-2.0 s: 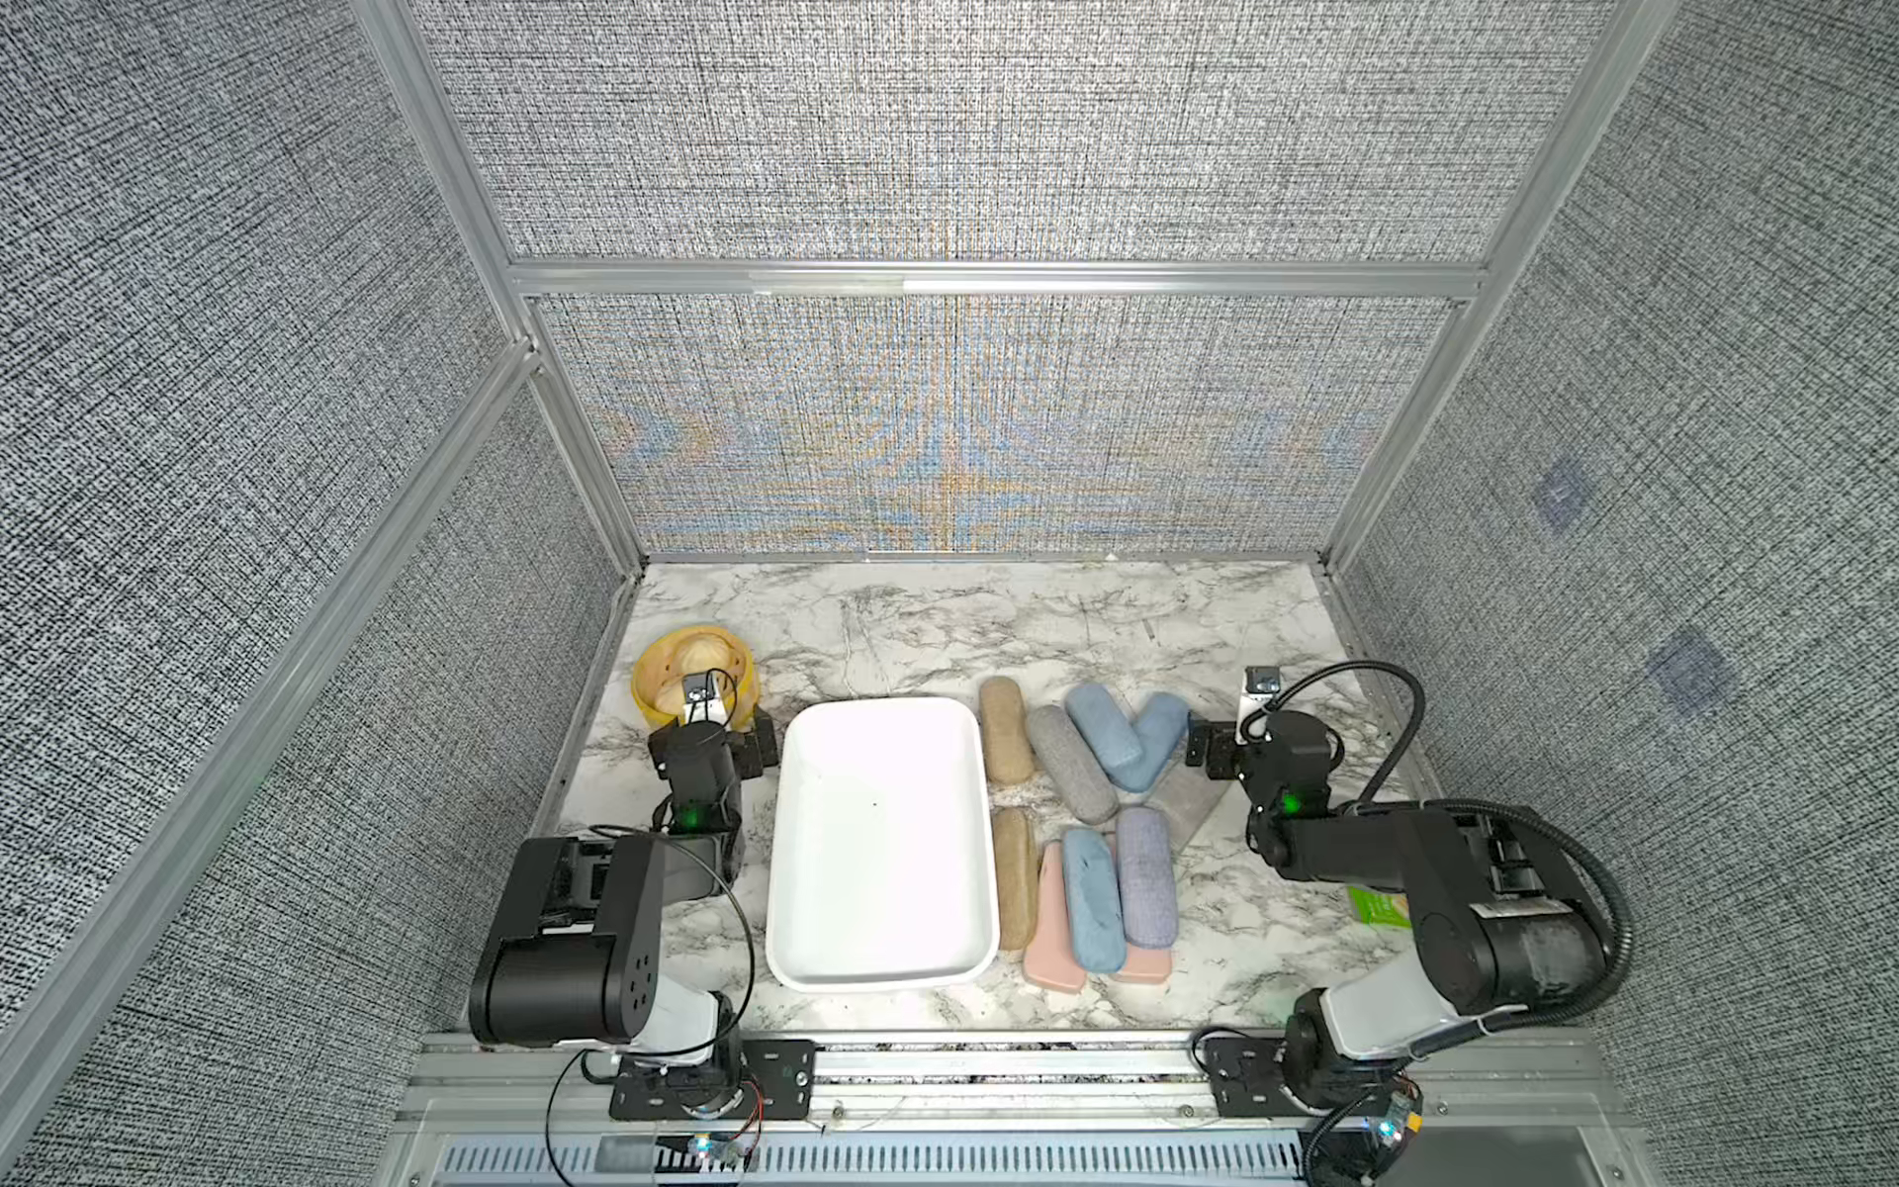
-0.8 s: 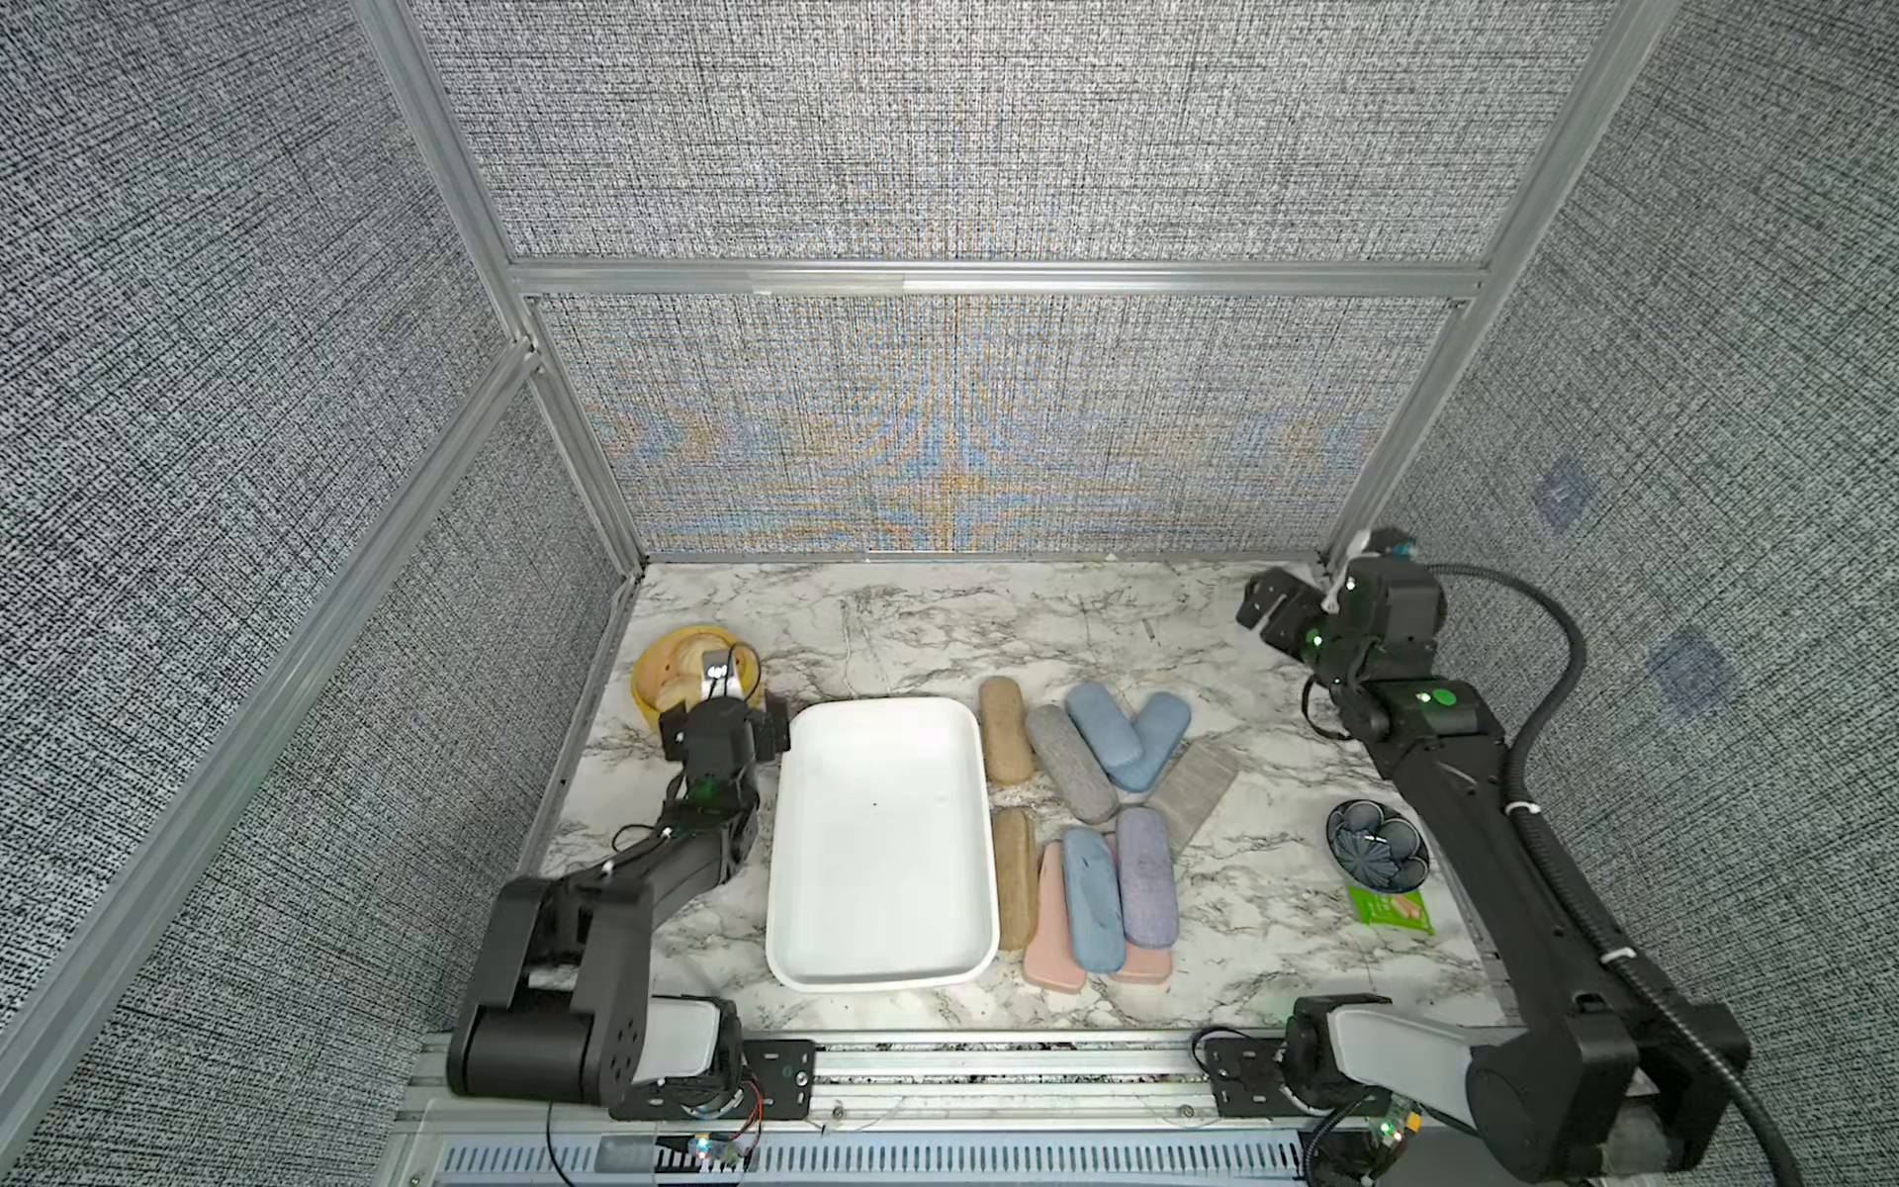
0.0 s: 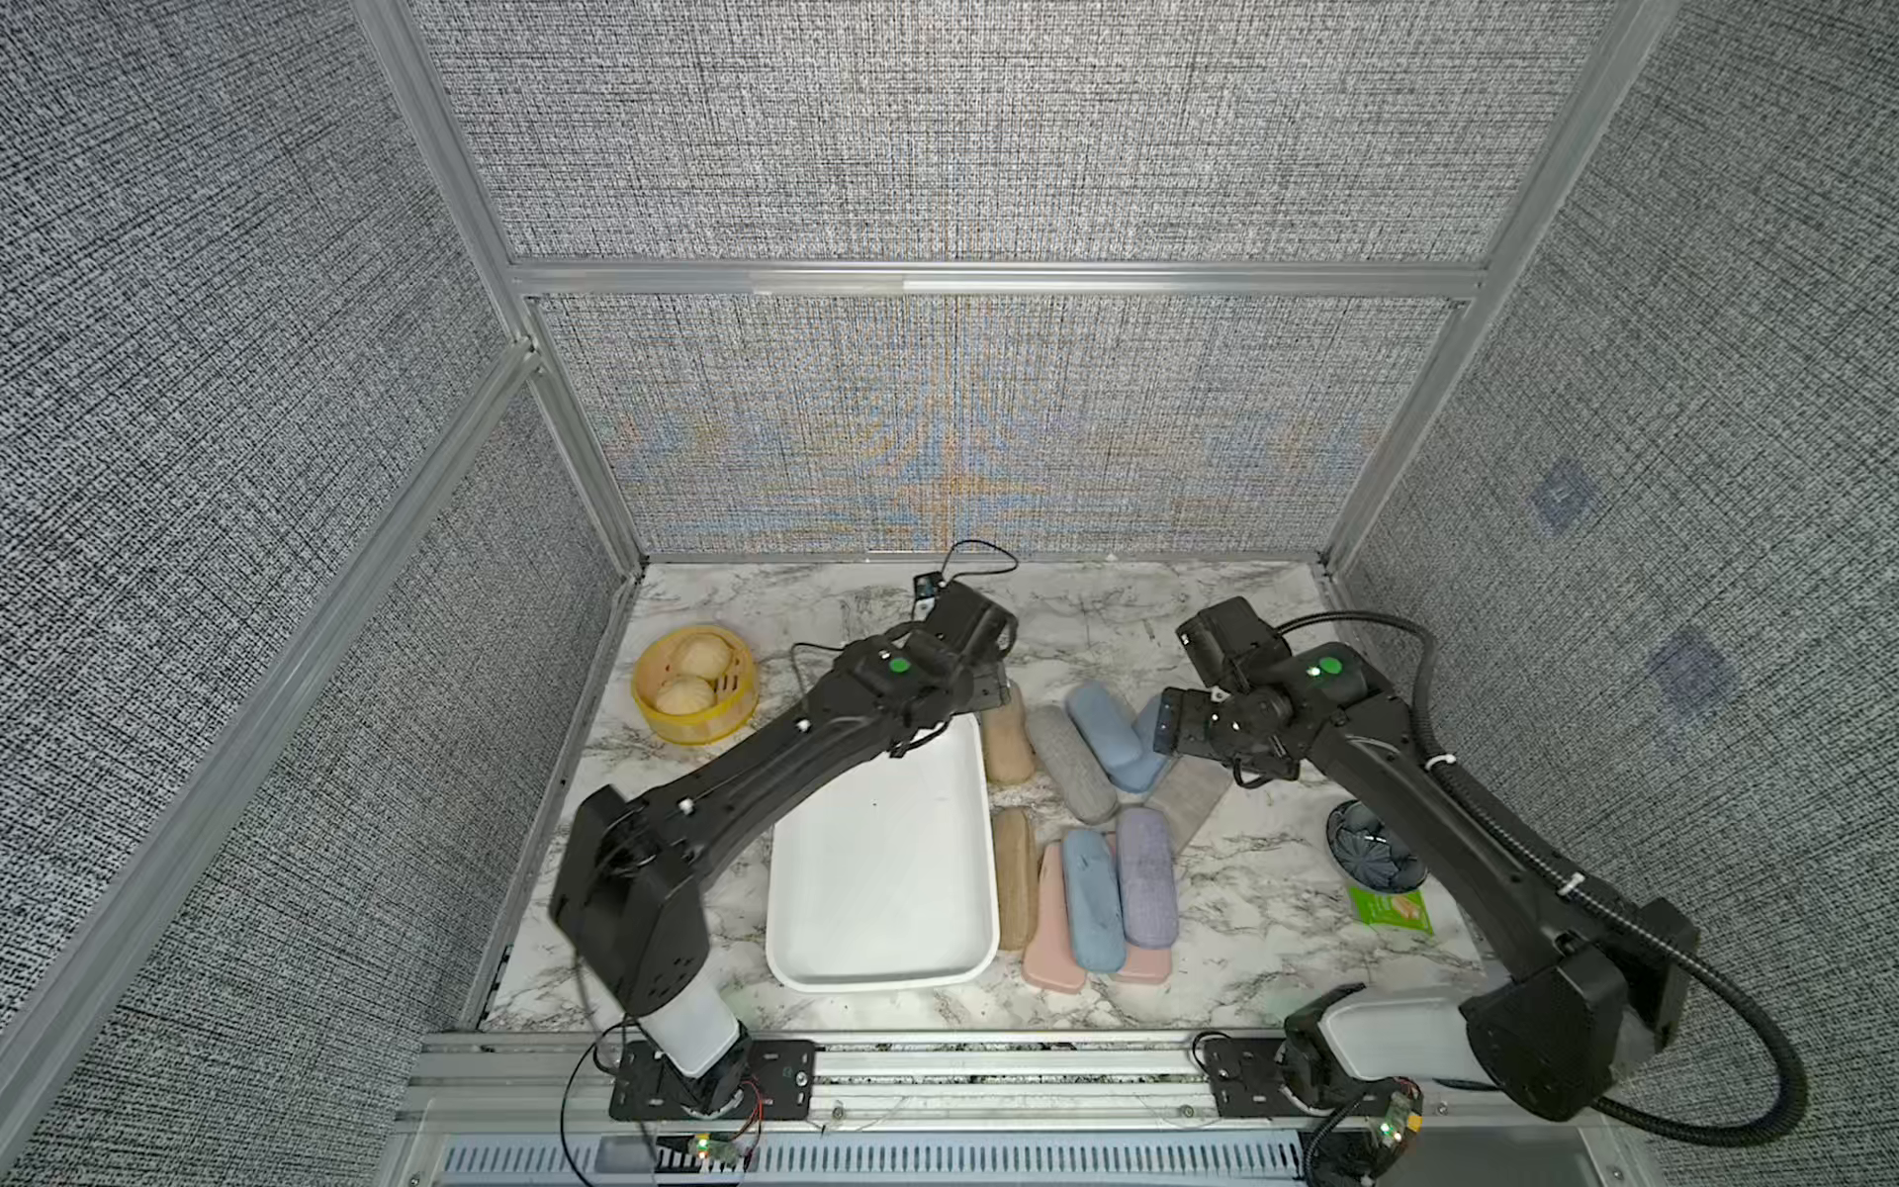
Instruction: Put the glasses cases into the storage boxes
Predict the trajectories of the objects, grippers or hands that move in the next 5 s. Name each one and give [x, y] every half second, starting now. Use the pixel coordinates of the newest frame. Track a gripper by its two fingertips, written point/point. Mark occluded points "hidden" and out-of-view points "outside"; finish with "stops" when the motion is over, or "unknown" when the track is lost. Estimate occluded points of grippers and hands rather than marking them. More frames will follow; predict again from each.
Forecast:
gray glasses case: [1071, 763] [1071, 763] [1071, 763] [1071, 749] [908, 778] [859, 797] [836, 804] [832, 800] stops
robot's left gripper: [935, 684]/[992, 673] [1039, 719]/[1083, 702] [1041, 770]/[1095, 748] [1047, 757]/[1086, 742] [887, 755]/[935, 759] [826, 797]/[871, 803] [815, 804]/[858, 807] [813, 805]/[855, 807] [800, 791]/[858, 793] [788, 761]/[848, 752] [766, 777]/[828, 761]
robot's right gripper: [1168, 734]/[1250, 751] [1196, 748]/[1281, 773] [1214, 768]/[1303, 796] [1215, 768]/[1302, 795] [1168, 765]/[1252, 783] [1106, 770]/[1189, 784] [1113, 776]/[1196, 789] [1115, 784]/[1198, 797] [1097, 853]/[1182, 850] [1115, 858]/[1190, 858] [1119, 882]/[1180, 883]

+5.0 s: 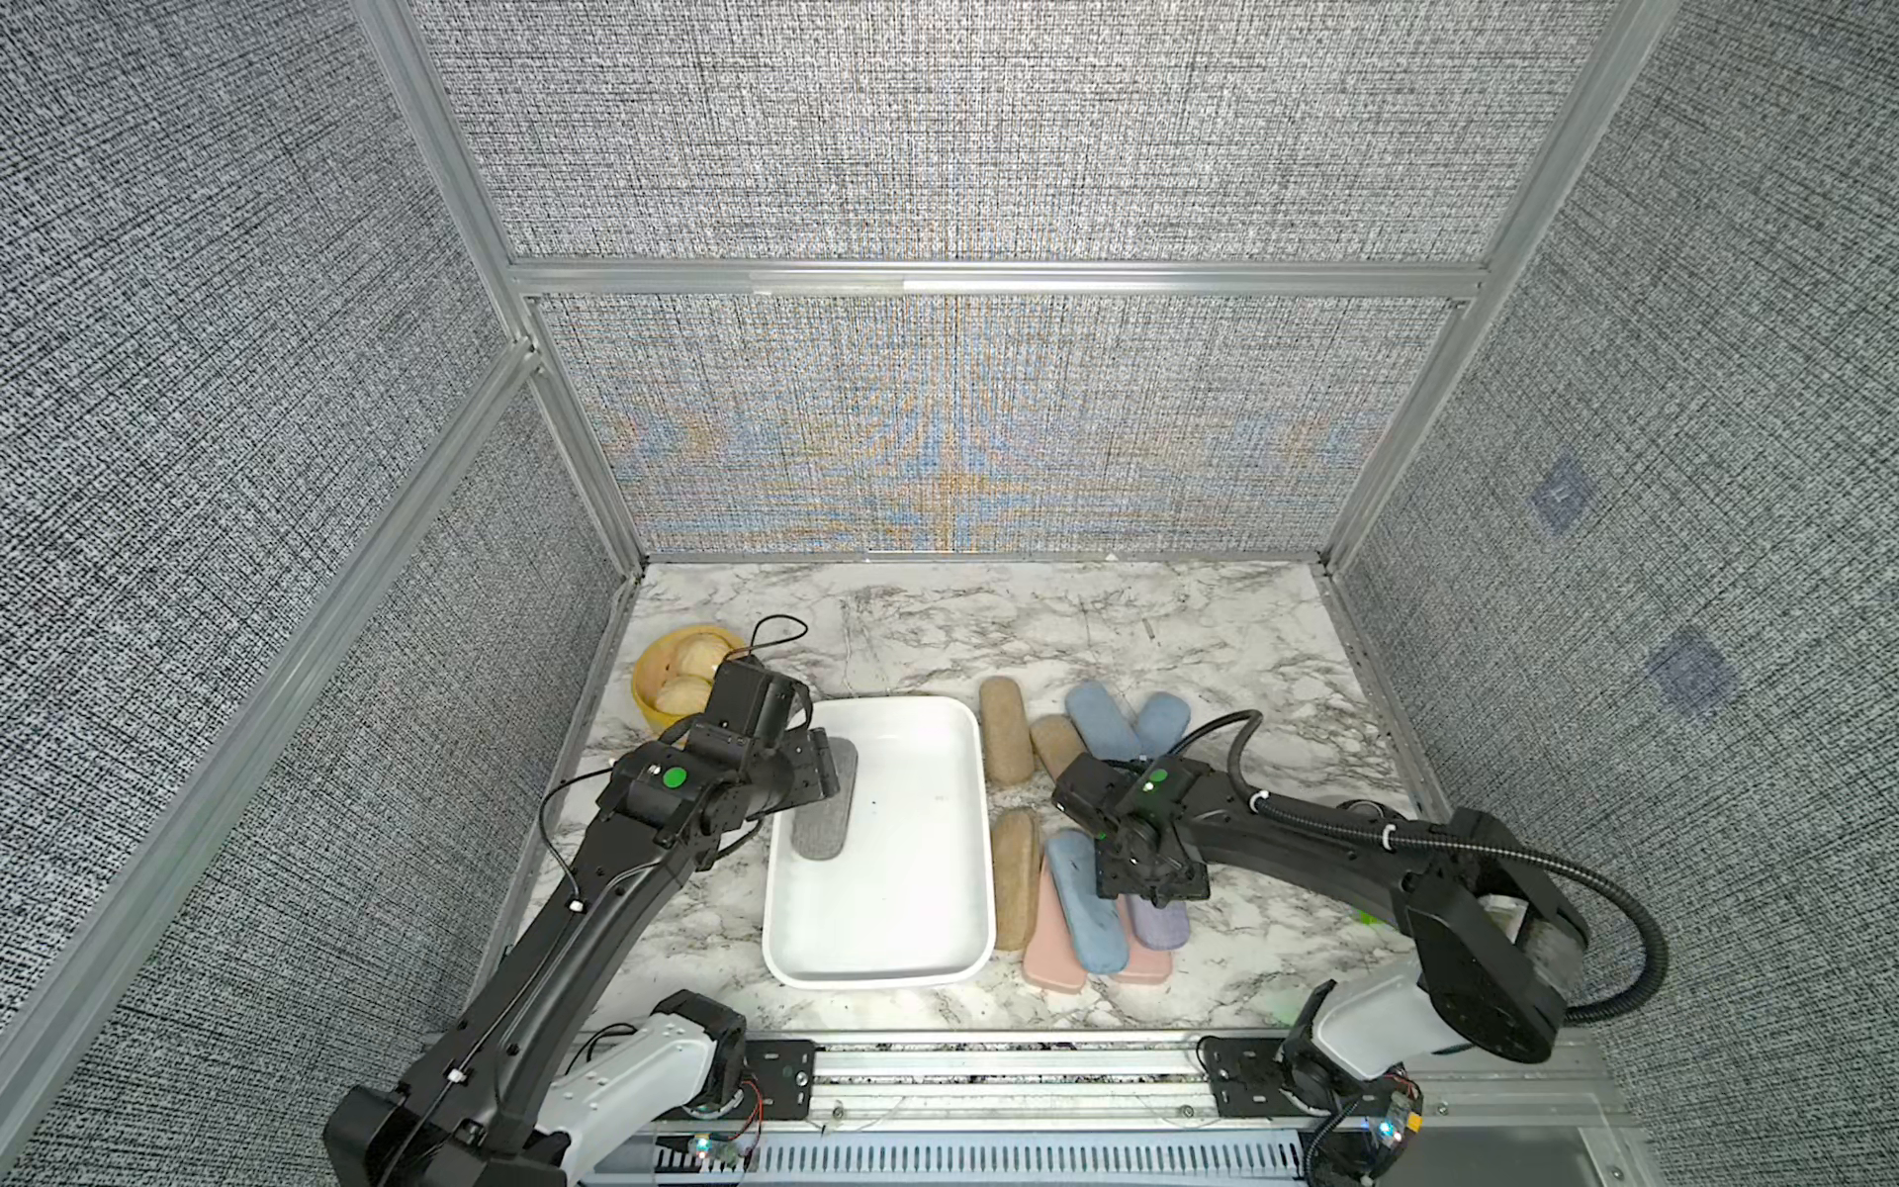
purple glasses case: [1154, 881] [1092, 822] [942, 796] [896, 797] [881, 801] stops
robot's left gripper: [766, 777]/[828, 761] [756, 776]/[818, 757] [747, 795]/[809, 772] [737, 826]/[798, 800] [738, 831]/[798, 806] [755, 820]/[815, 796] [884, 803]/[951, 795] [1019, 811]/[1095, 820] [1053, 842]/[1126, 861] [1054, 862]/[1127, 882] [1055, 863]/[1111, 880]
robot's right gripper: [1119, 882]/[1180, 883] [1082, 823]/[1131, 822] [897, 787]/[942, 782] [868, 796]/[910, 794] [849, 796]/[904, 795] [863, 756]/[925, 755] [1047, 786]/[1118, 785] [1192, 826]/[1265, 851] [1225, 847]/[1298, 879] [1249, 858]/[1322, 897] [1256, 861]/[1328, 903]

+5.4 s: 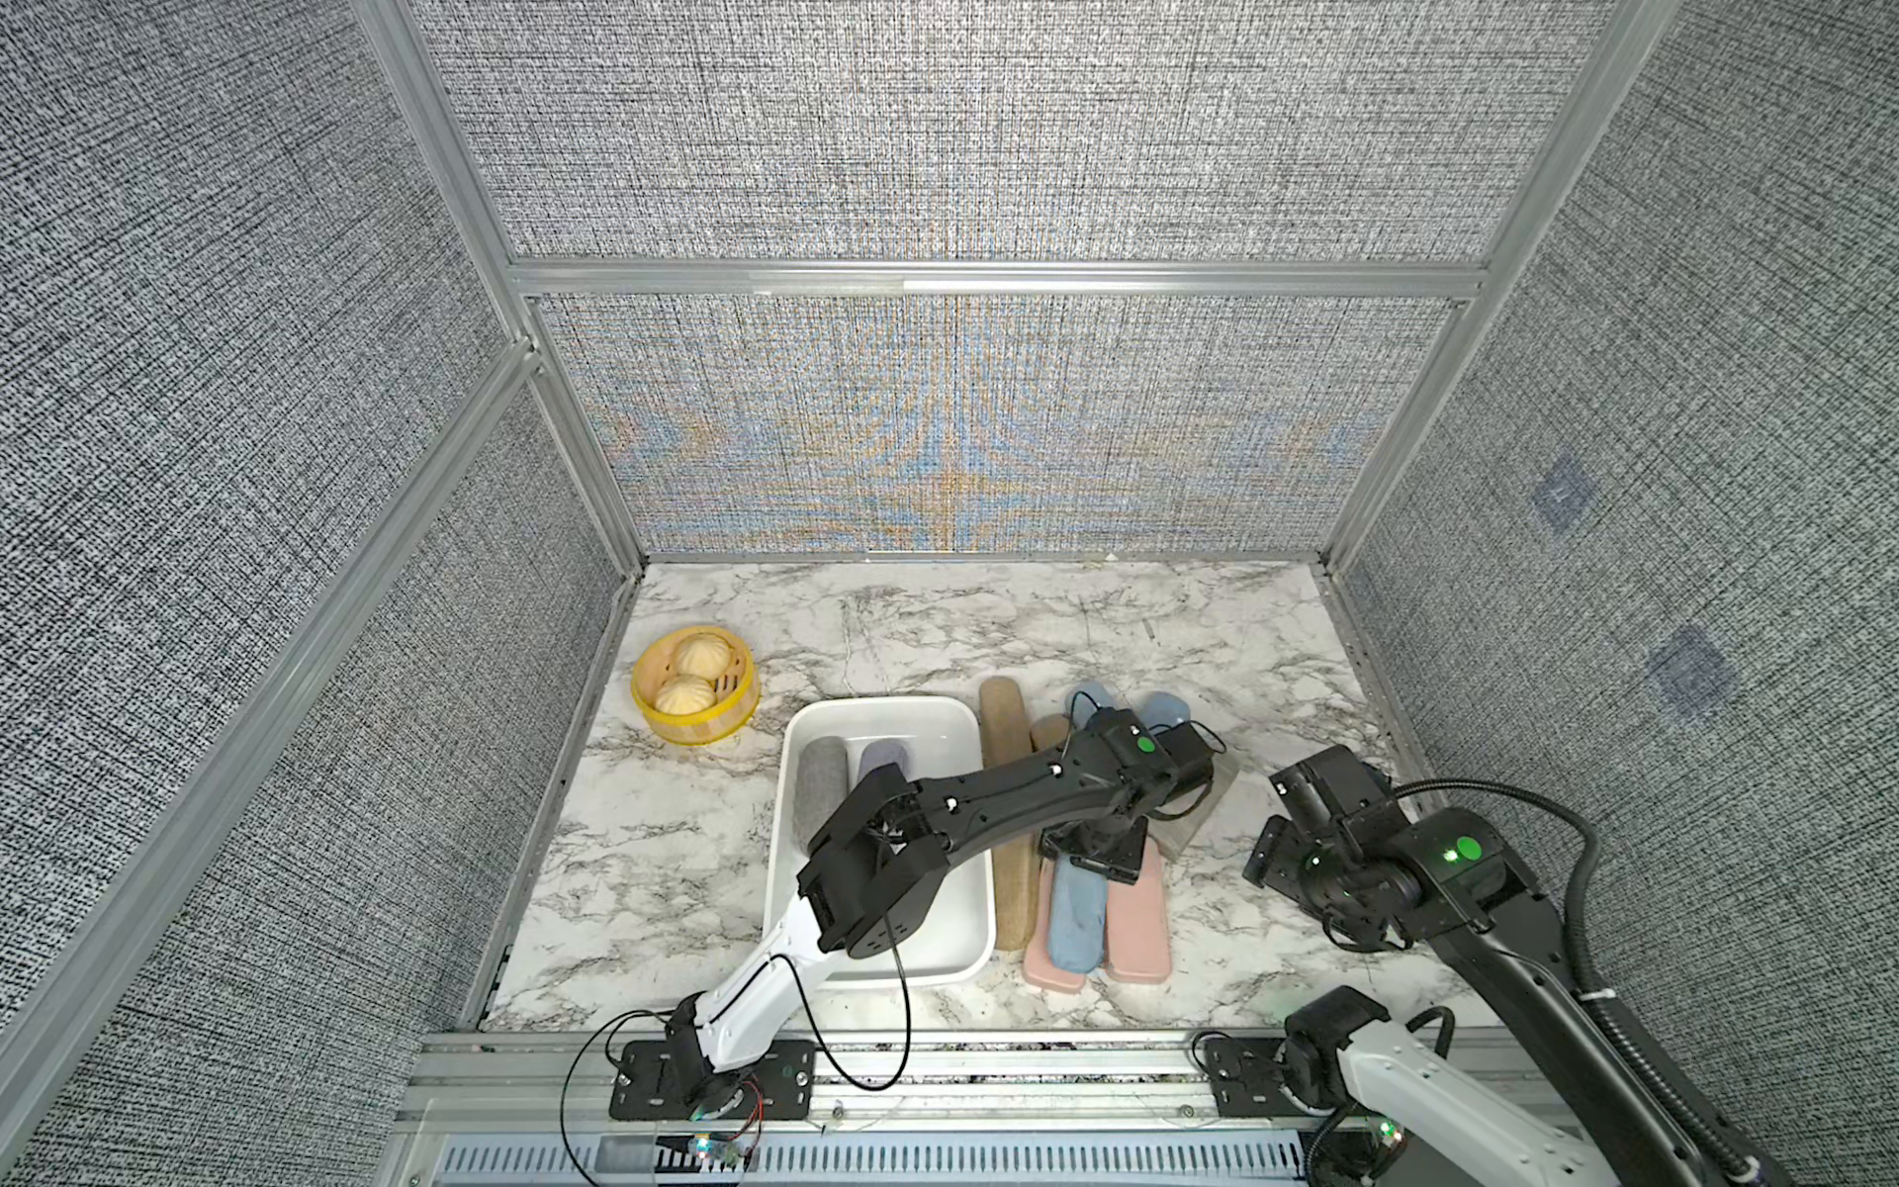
blue glasses case: [1080, 899] [1064, 839] [943, 801] stops
blue glasses case: [1104, 724] [1104, 724] [1104, 724] [1104, 724] [1104, 724] [1104, 724] [1104, 724] [1104, 724] [1107, 724] [1108, 713] [1031, 782]
robot's left gripper: [1058, 857]/[1107, 873] [1053, 803]/[1105, 813] [896, 751]/[946, 754] [906, 769]/[951, 771] [912, 767]/[956, 770] [904, 754]/[960, 757] [822, 731]/[901, 726] [762, 797]/[848, 780] [760, 801]/[841, 779] [761, 801]/[841, 777] [746, 816]/[825, 783]
robot's right gripper: [1259, 862]/[1331, 903] [1263, 857]/[1336, 896] [1247, 851]/[1319, 888] [1242, 854]/[1312, 890] [1232, 852]/[1303, 885] [1185, 811]/[1258, 835] [1084, 728]/[1151, 721] [1078, 730]/[1133, 714] [1091, 745]/[1136, 729] [1095, 729]/[1135, 717] [1018, 777]/[1066, 766]

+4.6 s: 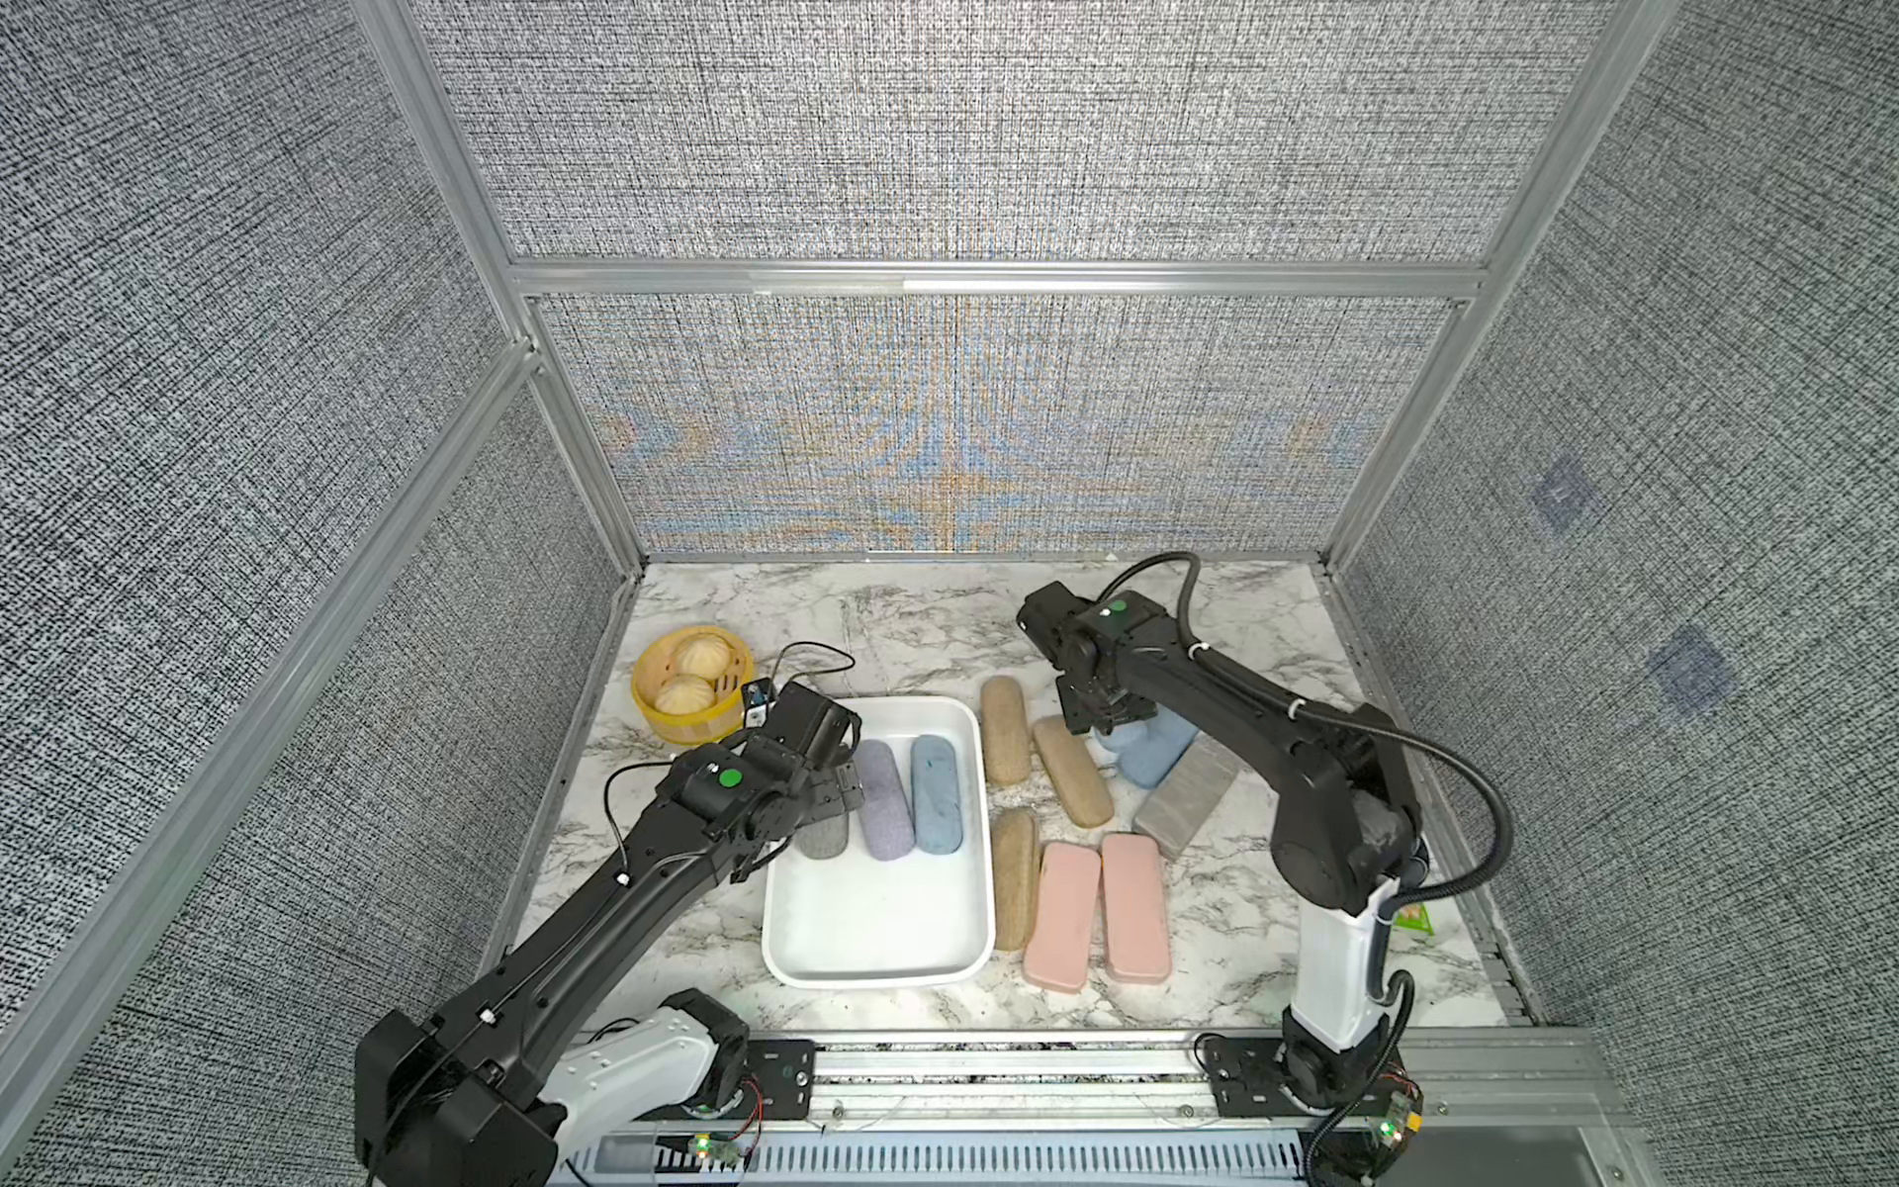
blue glasses case: [1107, 706] [1012, 801] [953, 888] [941, 907] stops
robot's left gripper: [759, 802]/[838, 777] [742, 825]/[819, 789] [757, 811]/[831, 775] [764, 808]/[835, 772] [774, 815]/[844, 782] [772, 810]/[841, 779] [769, 811]/[838, 781] [771, 815]/[838, 786] [803, 755]/[867, 733] [938, 680]/[1003, 674] [978, 684]/[1040, 684]
robot's right gripper: [1092, 717]/[1133, 707] [992, 806]/[1041, 794] [924, 906]/[974, 907] [906, 926]/[954, 937] [891, 908]/[938, 918] [903, 910]/[951, 915] [913, 917]/[960, 919] [905, 906]/[967, 907] [1001, 810]/[1071, 818] [1143, 819]/[1215, 840] [1186, 856]/[1257, 882]

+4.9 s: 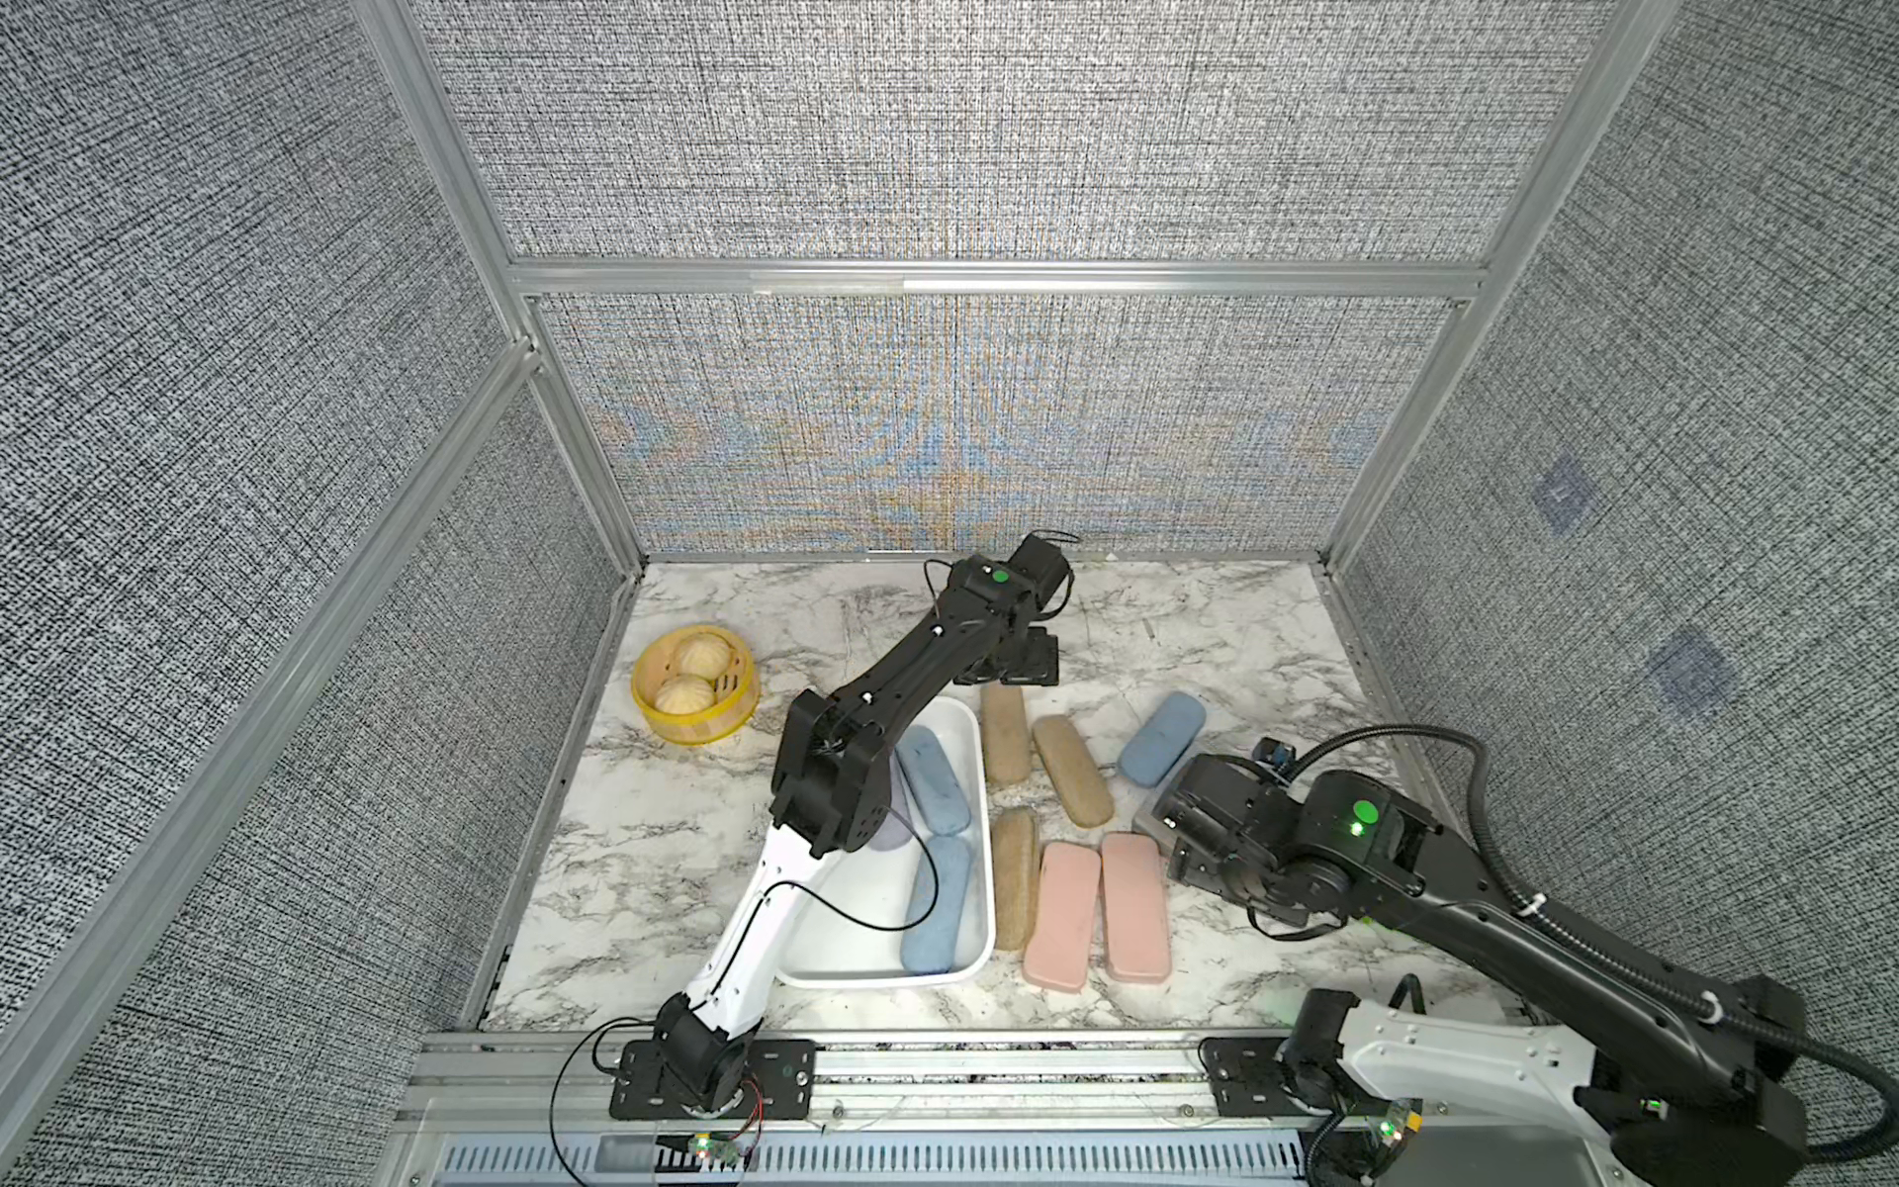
tan glasses case: [1006, 730] [1006, 730] [1009, 733] [1027, 718] [974, 751] [852, 890] [858, 926] [884, 917] stops
robot's left gripper: [979, 677]/[1040, 677] [981, 704]/[1040, 702] [994, 715]/[1041, 712] [1008, 691]/[1049, 686] [956, 701]/[1004, 694] [826, 844]/[878, 837] [836, 893]/[885, 885] [862, 888]/[909, 880] [858, 874]/[908, 868] [842, 835]/[911, 825] [785, 802]/[854, 785]
robot's right gripper: [1184, 854]/[1255, 880] [1203, 867]/[1273, 897] [1215, 872]/[1284, 903] [1218, 866]/[1286, 897] [1208, 850]/[1277, 878] [1165, 849]/[1229, 872] [1149, 856]/[1213, 877] [1152, 853]/[1216, 874] [1140, 849]/[1205, 869] [1093, 836]/[1164, 846] [1041, 807]/[1105, 803]

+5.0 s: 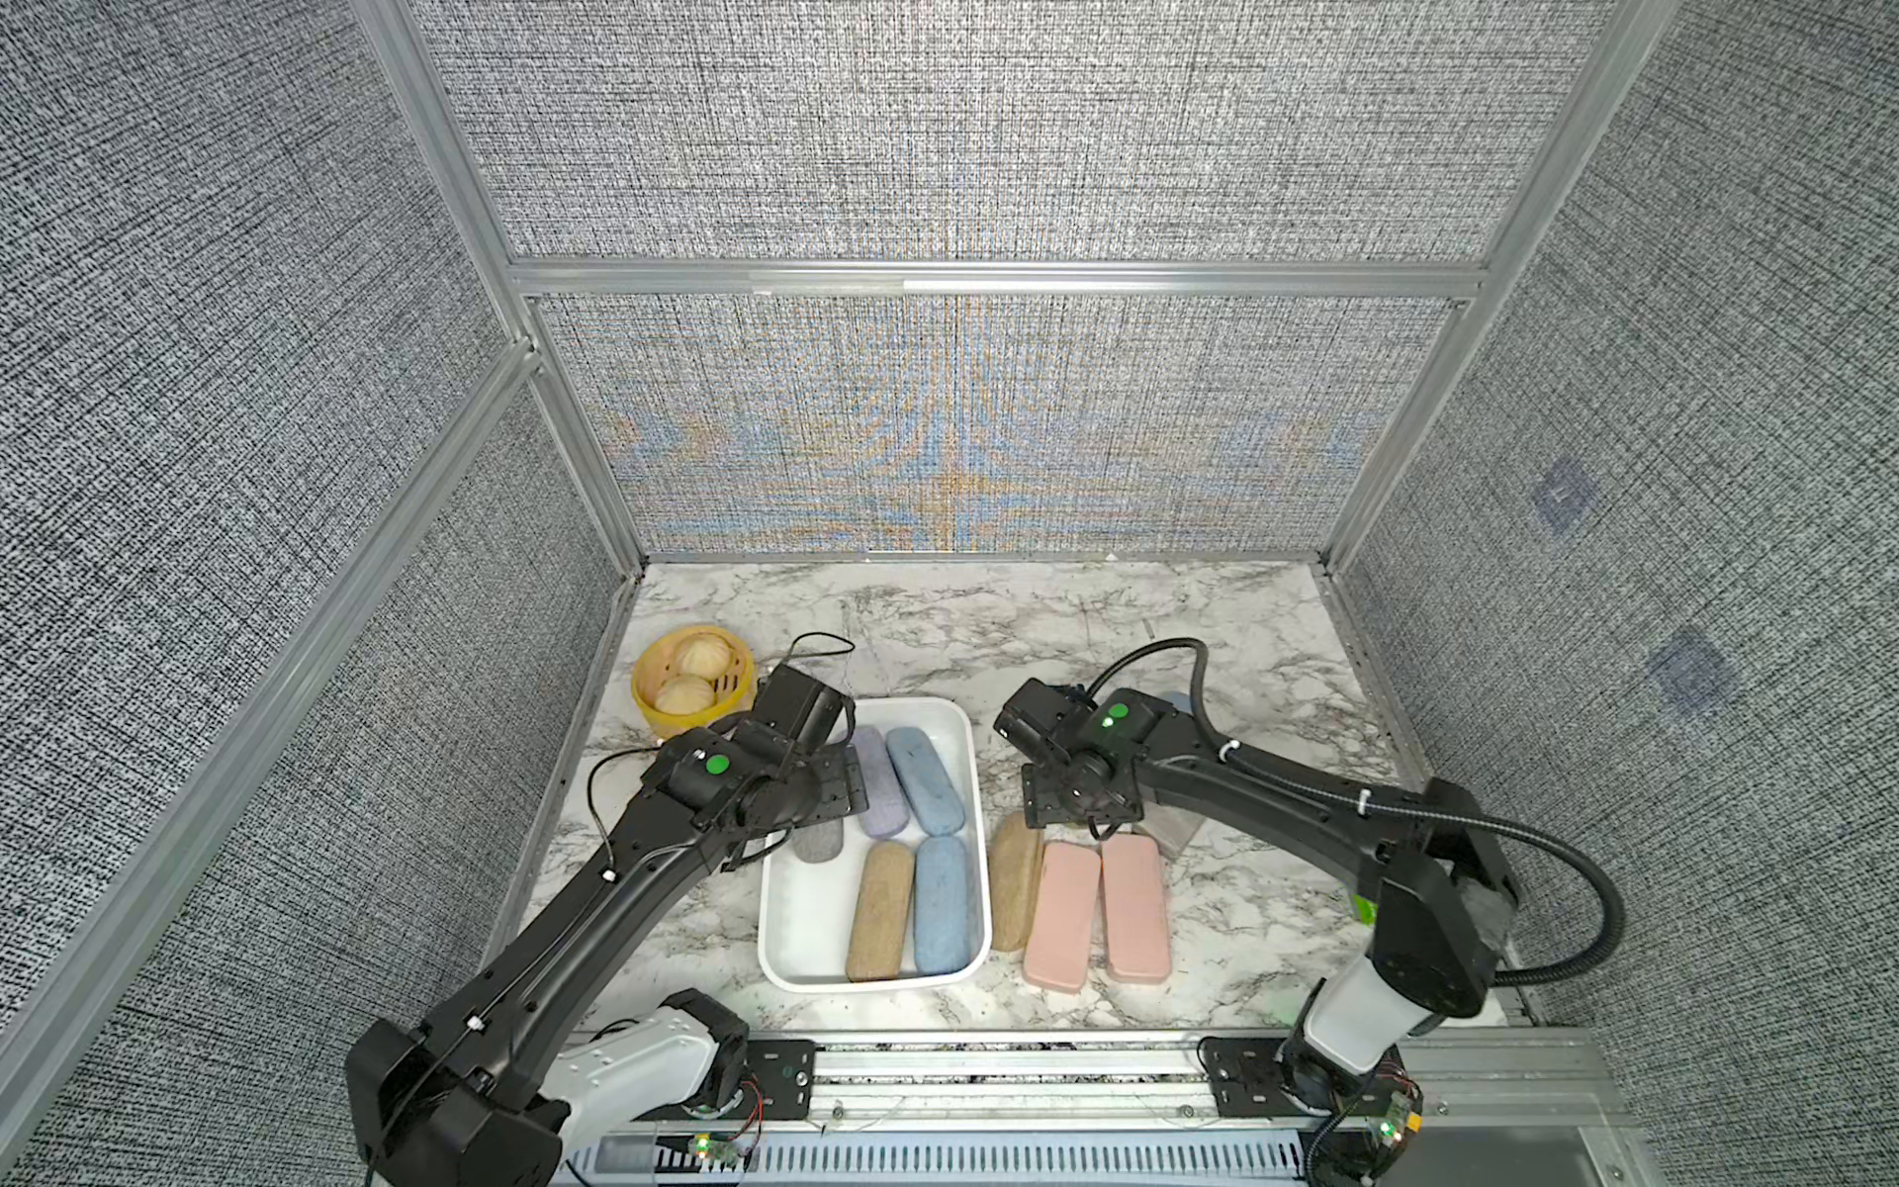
tan glasses case: hidden hidden [1076, 770] [1082, 772] [1078, 759] [982, 804] [873, 870] [840, 890] [840, 881] [823, 897] [824, 902]
robot's left gripper: [785, 802]/[854, 785] [742, 841]/[824, 810] [746, 849]/[821, 816] [781, 835]/[842, 811] [785, 828]/[847, 801] [762, 825]/[825, 790] [748, 814]/[809, 770] [758, 829]/[817, 784] [757, 834]/[816, 788] [756, 840]/[816, 796] [757, 847]/[815, 806]
robot's right gripper: [1041, 807]/[1105, 803] [1035, 799]/[1090, 792] [1044, 801]/[1103, 795] [1057, 799]/[1108, 795] [1062, 785]/[1102, 784] [959, 817]/[1005, 813] [833, 905]/[879, 903] [815, 917]/[860, 921] [811, 899]/[856, 906] [810, 897]/[867, 903] [835, 867]/[856, 869]

